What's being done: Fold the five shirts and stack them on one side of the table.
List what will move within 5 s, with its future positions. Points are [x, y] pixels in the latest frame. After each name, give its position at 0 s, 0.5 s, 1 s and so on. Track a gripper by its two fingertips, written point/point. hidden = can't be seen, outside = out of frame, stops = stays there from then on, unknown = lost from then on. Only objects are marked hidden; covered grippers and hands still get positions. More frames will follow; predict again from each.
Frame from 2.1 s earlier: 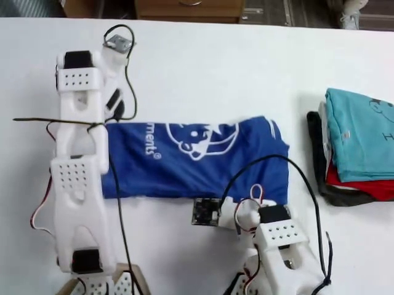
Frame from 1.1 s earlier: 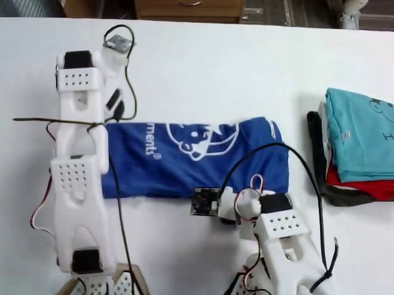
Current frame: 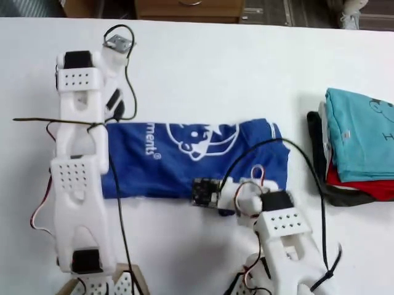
left gripper: [113, 127]/[102, 125] [118, 130]/[108, 128] [123, 133]/[113, 131] [129, 133]/[119, 131] [136, 135]/[126, 133] [132, 134]/[122, 132] [119, 130]/[108, 129] [105, 127]/[94, 126] [94, 127]/[83, 126] [104, 141]/[92, 139] [112, 157]/[100, 154]
right gripper: [237, 207]/[239, 202] [238, 182]/[240, 176] [239, 156]/[241, 151] [236, 146]/[238, 141] [236, 140]/[238, 135] [231, 142]/[233, 137] [225, 146]/[228, 141] [219, 151]/[222, 146] [209, 143]/[213, 136] [225, 132]/[231, 121] [245, 133]/[254, 122]

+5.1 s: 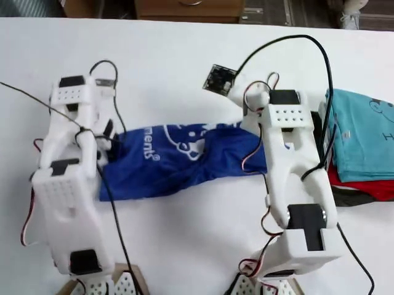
blue shirt with white print: [190, 157] [190, 157] [190, 156] [190, 154] [190, 154] [190, 154] [188, 153] [184, 149] [181, 145] [182, 143] [190, 144]
left gripper: [113, 160]/[102, 157] [112, 162]/[104, 158] [112, 155]/[108, 153] [115, 137]/[111, 136] [116, 142]/[112, 140] [118, 147]/[114, 145] [122, 145]/[118, 143] [129, 133]/[125, 131] [137, 122]/[133, 120] [155, 120]/[150, 117] [189, 131]/[183, 128]
right gripper: [249, 133]/[259, 122] [249, 133]/[259, 122] [250, 133]/[259, 122] [253, 132]/[262, 121] [262, 130]/[272, 119] [272, 128]/[282, 117] [285, 129]/[295, 118] [301, 134]/[311, 123] [317, 139]/[327, 127] [335, 149]/[345, 138] [354, 168]/[365, 159]

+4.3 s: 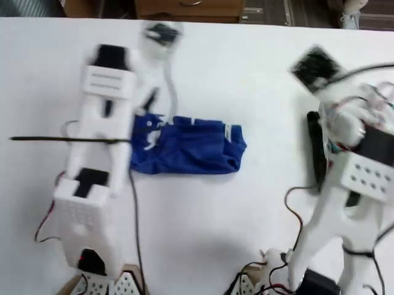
blue shirt with white print: [179, 143] [187, 143] [195, 144] [199, 144] [199, 144] [199, 144] [199, 146] [200, 152] stops
left gripper: [142, 115]/[137, 113] [176, 127]/[170, 123] [210, 139]/[202, 134] [207, 125]/[196, 122] [189, 116]/[177, 114] [199, 134]/[188, 130] [208, 155]/[201, 151] [191, 132]/[184, 128] [207, 157]/[200, 153] [167, 133]/[155, 129] [97, 107]/[83, 105]
right gripper: [327, 141]/[337, 130] [346, 161]/[357, 151] [365, 180]/[376, 171] [376, 191]/[387, 183] [376, 191]/[387, 183] [373, 189]/[384, 181] [363, 186]/[374, 178] [362, 187]/[373, 178] [360, 186]/[371, 177] [308, 180]/[319, 169] [238, 182]/[247, 164]

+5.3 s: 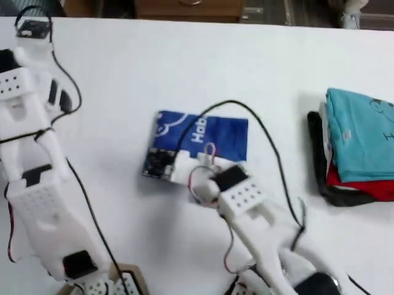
blue shirt with white print: [200, 152] [200, 152] [199, 152] [200, 150] [201, 148] [202, 144] [203, 143] [217, 126] [278, 92] [379, 86] [375, 101]
left gripper: [67, 114]/[52, 112] [55, 117]/[40, 116] [55, 117]/[40, 116] [50, 119]/[35, 117] [45, 121]/[31, 119] [44, 121]/[30, 119] [40, 123]/[26, 121] [42, 123]/[26, 121] [52, 119]/[37, 117] [64, 128]/[48, 124] [64, 128]/[48, 124]
right gripper: [200, 190]/[209, 168] [188, 183]/[196, 159] [179, 176]/[188, 152] [179, 175]/[188, 152] [179, 175]/[188, 151] [181, 163]/[190, 143] [185, 150]/[189, 140] [204, 118]/[207, 112] [273, 84]/[278, 79] [385, 85]/[390, 81] [374, 96]/[379, 91]

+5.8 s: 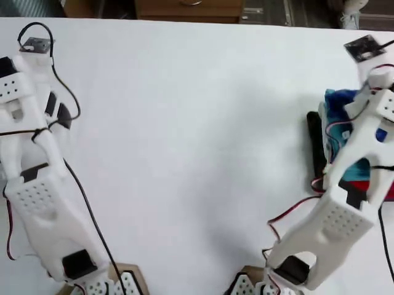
blue shirt with white print: [369, 126] [369, 127] [368, 129] [365, 138] [364, 152] [363, 153] [364, 155] [366, 154] [374, 134] stops
left gripper: [65, 128]/[49, 124] [65, 128]/[49, 124] [68, 128]/[52, 124] [68, 128]/[52, 124] [70, 127]/[54, 122] [73, 126]/[57, 122] stops
right gripper: [356, 113]/[361, 109] [355, 115]/[360, 111] [379, 102]/[384, 98] [358, 108]/[363, 104] [359, 113]/[364, 109] [358, 111]/[364, 106] [355, 116]/[363, 111] [360, 115]/[366, 111] [380, 109]/[386, 105] [383, 116]/[390, 111] [344, 104]/[356, 101]

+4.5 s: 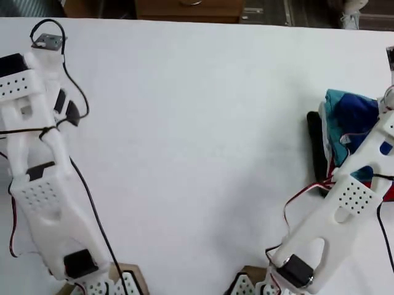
right gripper: [383, 116]/[390, 111] [344, 104]/[356, 101] [340, 100]/[354, 97] [337, 95]/[351, 92] [356, 108]/[369, 104] [360, 145]/[372, 138] [369, 163]/[382, 154] [364, 161]/[376, 152] [350, 155]/[363, 147] [349, 159]/[362, 151] [355, 161]/[368, 153]

